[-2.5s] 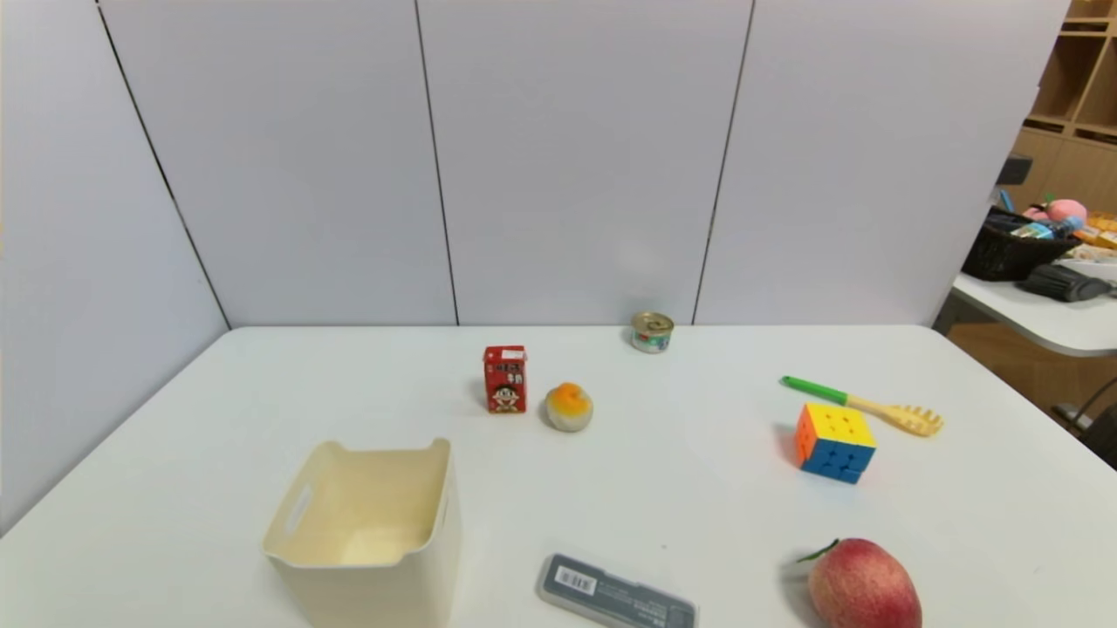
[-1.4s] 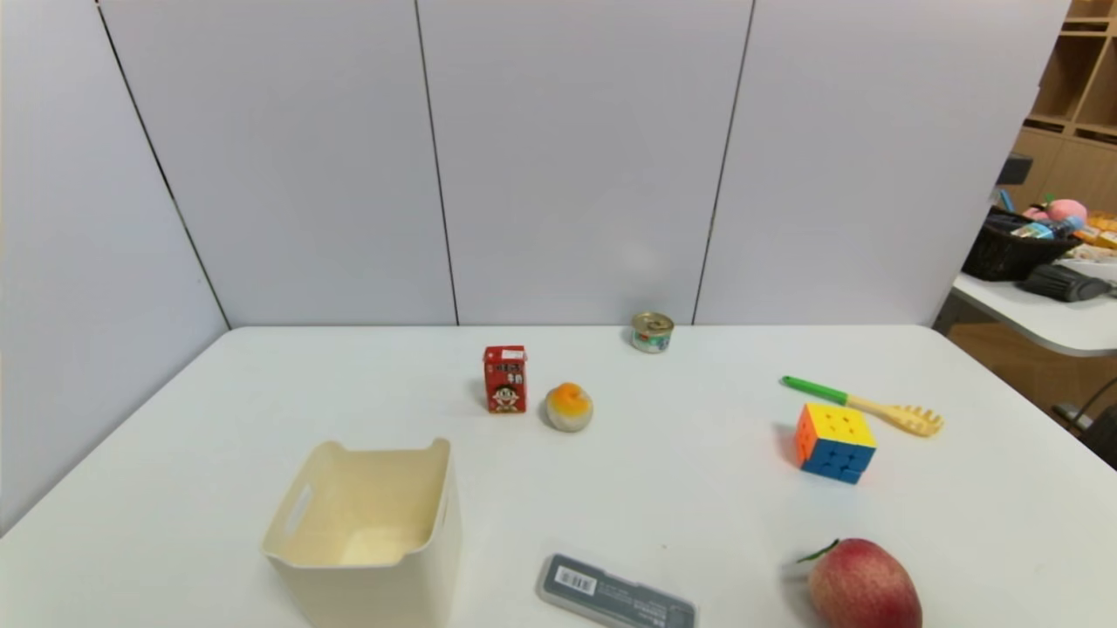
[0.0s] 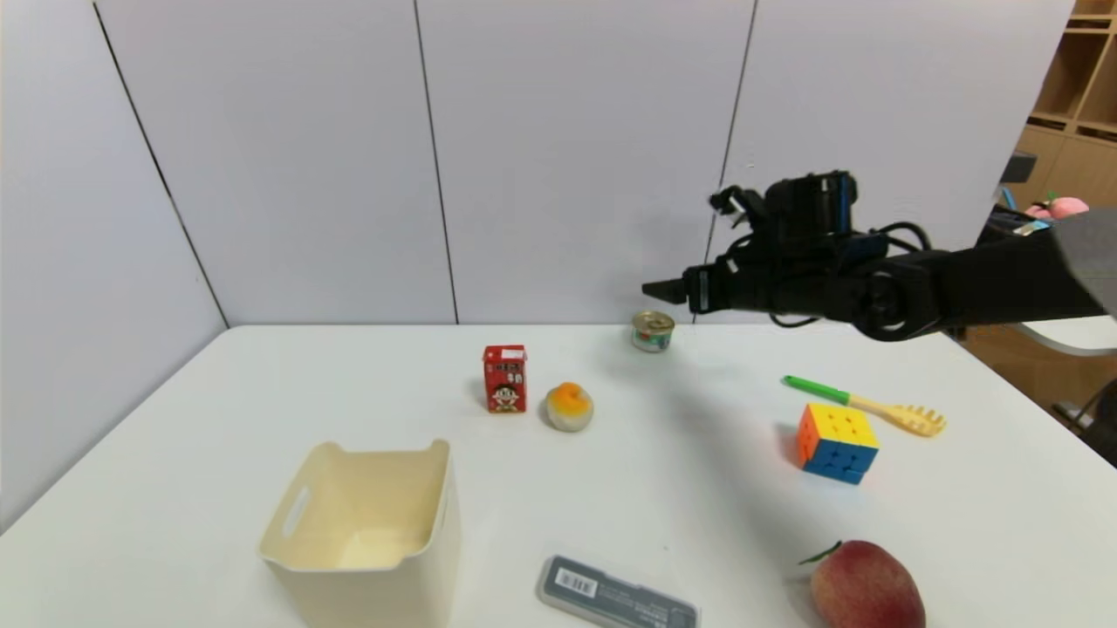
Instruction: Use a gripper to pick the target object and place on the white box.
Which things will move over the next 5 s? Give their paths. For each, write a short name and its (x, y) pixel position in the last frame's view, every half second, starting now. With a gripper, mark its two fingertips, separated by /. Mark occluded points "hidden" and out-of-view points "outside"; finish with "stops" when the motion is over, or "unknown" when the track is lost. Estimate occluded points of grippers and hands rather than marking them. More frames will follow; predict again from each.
small green tin can with gold lid: (653, 331) (653, 331) (653, 331) (653, 331) (653, 331) (653, 331) (653, 331) (655, 329) (653, 324) (629, 290) (567, 237)
robot's right gripper: (650, 282)/(705, 269) (634, 348)/(689, 339) (632, 353)/(688, 343) (625, 357)/(680, 348) (622, 350)/(676, 344) (622, 345)/(676, 340) (622, 337)/(676, 333) (630, 341)/(667, 338) (635, 342)/(665, 339) (612, 302)/(641, 301) (549, 235)/(574, 231)

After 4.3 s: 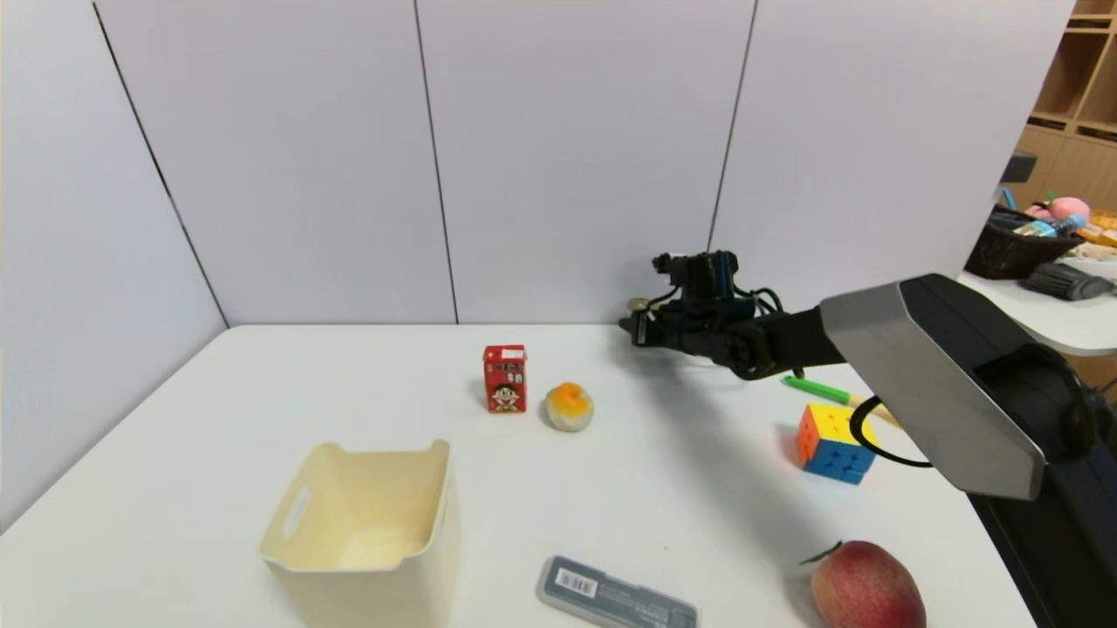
small green tin can with gold lid: (646, 316) (595, 237) (506, 250) (414, 269) (419, 385) (395, 422) (363, 442) (361, 464) (379, 513) (393, 547) (394, 548)
robot's right gripper: (623, 325)/(653, 324) (572, 249)/(600, 247) (475, 224)/(494, 212) (367, 293)/(393, 263) (405, 449)/(422, 400) (364, 468)/(381, 410) (328, 501)/(347, 437) (326, 509)/(345, 445) (341, 537)/(361, 453) (342, 518)/(371, 420) (430, 266)/(502, 232)

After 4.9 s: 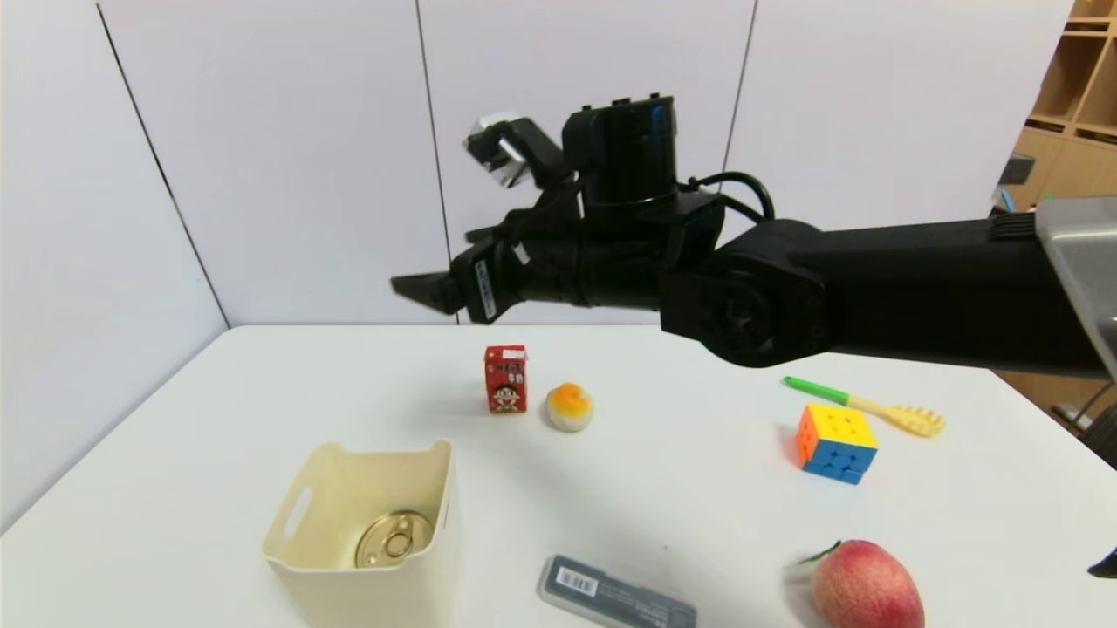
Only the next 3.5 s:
robot's right gripper: (396, 289)/(466, 245) (682, 252)/(762, 235) (854, 99)/(961, 75) (1021, 82)/outside outside stops

